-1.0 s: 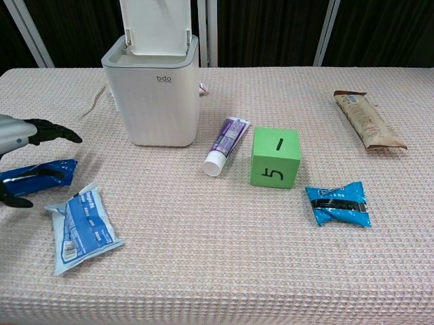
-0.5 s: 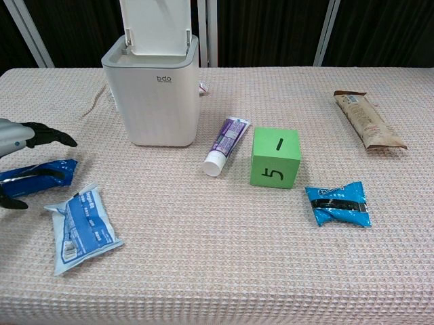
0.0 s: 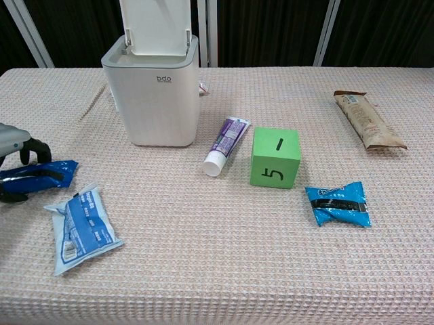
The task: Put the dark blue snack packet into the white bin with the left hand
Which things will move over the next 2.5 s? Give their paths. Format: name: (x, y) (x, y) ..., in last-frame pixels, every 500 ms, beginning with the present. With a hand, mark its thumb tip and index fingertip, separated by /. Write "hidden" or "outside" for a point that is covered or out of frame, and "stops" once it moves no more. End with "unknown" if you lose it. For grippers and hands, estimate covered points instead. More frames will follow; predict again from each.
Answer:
dark blue snack packet: (37, 177) (37, 153) (7, 30) (107, 3) (140, 12) hidden
left hand: (26, 198)/(45, 163) (31, 171)/(42, 139) outside (96, 14)/(112, 0) (128, 16)/(149, 5) (43, 57)/(43, 38)

